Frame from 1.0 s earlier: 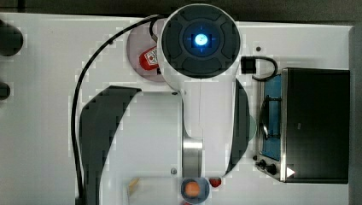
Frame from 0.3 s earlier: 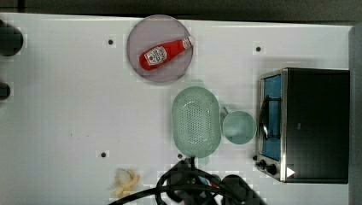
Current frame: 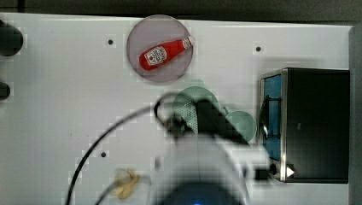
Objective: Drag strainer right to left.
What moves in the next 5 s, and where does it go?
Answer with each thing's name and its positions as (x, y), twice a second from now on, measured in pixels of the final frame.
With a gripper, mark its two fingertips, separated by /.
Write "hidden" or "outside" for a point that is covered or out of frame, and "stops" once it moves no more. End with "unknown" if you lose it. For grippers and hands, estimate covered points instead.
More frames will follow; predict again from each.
green oval strainer: (196, 122) (196, 122) (196, 122) (191, 123) (185, 125) (169, 125) (148, 125) (126, 125) (113, 126) (100, 124) (86, 121)
gripper: (209, 161)/(181, 128) (195, 146)/(184, 122) (186, 136)/(182, 112) (183, 133)/(181, 110) (168, 139)/(166, 116) (150, 142)/(151, 120) (122, 132)/(122, 109) (108, 139)/(109, 116) (94, 138)/(95, 115) (86, 134)/(89, 111) (67, 130)/(69, 107)

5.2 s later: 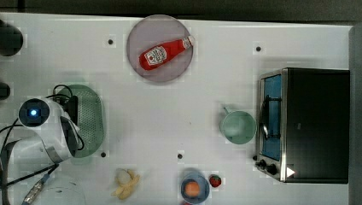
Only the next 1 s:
gripper: (62, 132)/(64, 108) (73, 145)/(70, 123) (94, 103)/(75, 75)

